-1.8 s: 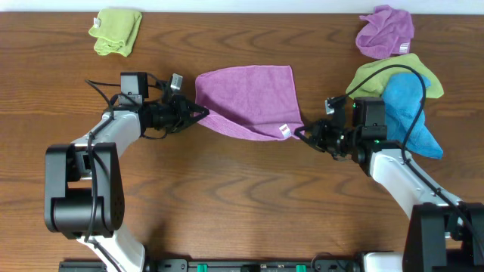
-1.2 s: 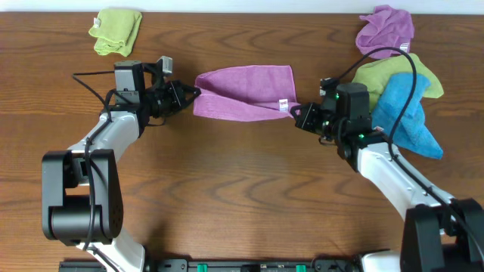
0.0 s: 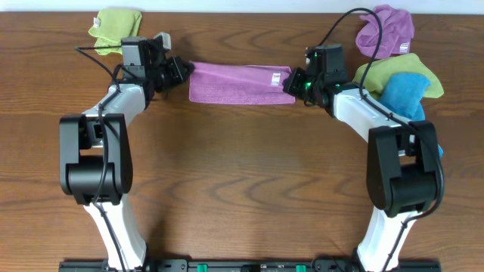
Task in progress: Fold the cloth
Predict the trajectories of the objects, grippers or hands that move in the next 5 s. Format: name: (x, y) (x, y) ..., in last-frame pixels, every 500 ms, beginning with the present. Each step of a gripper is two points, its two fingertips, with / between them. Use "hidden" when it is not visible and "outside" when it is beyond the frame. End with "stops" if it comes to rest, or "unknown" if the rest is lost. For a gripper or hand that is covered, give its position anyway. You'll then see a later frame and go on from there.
robot's left gripper: (193, 69)/(193, 69) (196, 85)/(197, 85) (192, 54)/(193, 54) (195, 79)/(195, 78) (183, 78)/(196, 74) (190, 58)/(191, 58) (200, 74)/(201, 74) (201, 85)/(202, 85) (202, 96)/(203, 96) stops
robot's right gripper: (285, 84)/(285, 84) (286, 92)/(286, 92) (288, 71)/(288, 71) (288, 88)/(288, 88) (283, 83)/(299, 91) (291, 68)/(291, 68) (288, 85)/(288, 85) (287, 91)/(287, 91) (284, 91)/(288, 92) (288, 65)/(305, 68) (296, 84)/(313, 92)

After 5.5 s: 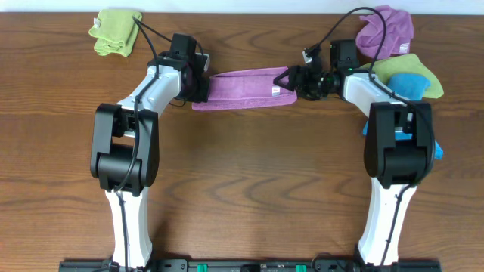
purple cloth: (244, 89) (242, 89) (239, 91) (250, 93) stops
robot's left gripper: (201, 95)/(202, 95) (202, 96)/(202, 96) (216, 99)/(217, 99) (233, 103)/(233, 103) (233, 97)/(233, 97) (195, 65)/(195, 65) (191, 75)/(192, 75) (167, 63)/(169, 63) (177, 82)/(187, 81) (216, 102)/(229, 98) (215, 102)/(229, 97)
robot's right gripper: (275, 82)/(287, 89) (281, 88)/(281, 88) (266, 77)/(266, 77) (254, 84)/(254, 84) (255, 88)/(255, 88) (253, 88)/(253, 88) (224, 96)/(234, 94) (228, 80)/(247, 78) (297, 87)/(320, 83) (307, 88)/(308, 88) (284, 88)/(284, 88)

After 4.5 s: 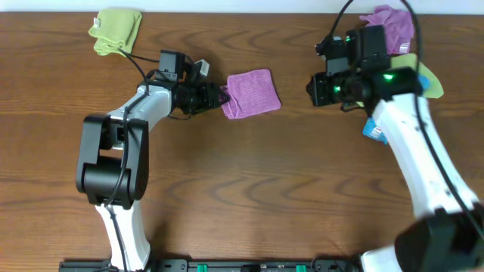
purple cloth: (250, 94) (251, 94) (250, 94) (249, 94) (211, 68) (116, 2) (109, 8) (112, 18) (112, 22) stops
robot's left gripper: (216, 102)/(229, 98) (215, 102)/(229, 97) (222, 104)/(238, 97) (228, 107)/(244, 101) (217, 65)/(218, 65) outside outside (112, 21)/(119, 13) (104, 37)/(112, 15) (95, 41)/(100, 13) (74, 75)/(92, 47)
robot's right gripper: (307, 88)/(308, 88) (284, 88)/(284, 88) (276, 93)/(276, 93) (267, 96)/(267, 96) (284, 92)/(284, 92) (305, 67)/(305, 67) (305, 74)/(305, 74) (302, 77)/(302, 77) (302, 76)/(302, 76) (300, 77)/(300, 77) (291, 81)/(317, 85)

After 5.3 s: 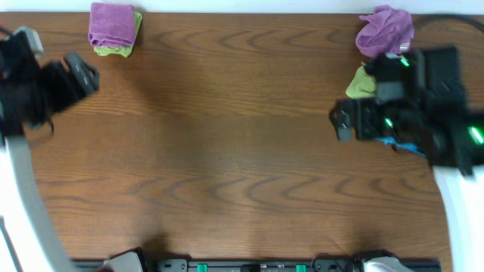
robot's left gripper: (57, 98)/(98, 77) (94, 220)/(142, 210) (118, 197)/(159, 194) (127, 202)/(164, 197) (111, 182)/(155, 183) (125, 172)/(164, 174) (128, 176)/(166, 177) stops
robot's right gripper: (332, 117)/(378, 111) (333, 212)/(375, 194) (319, 189)/(355, 178) (318, 198)/(354, 190) (318, 203)/(354, 195) (318, 203)/(354, 195) (318, 203)/(354, 195) (322, 200)/(360, 191) stops

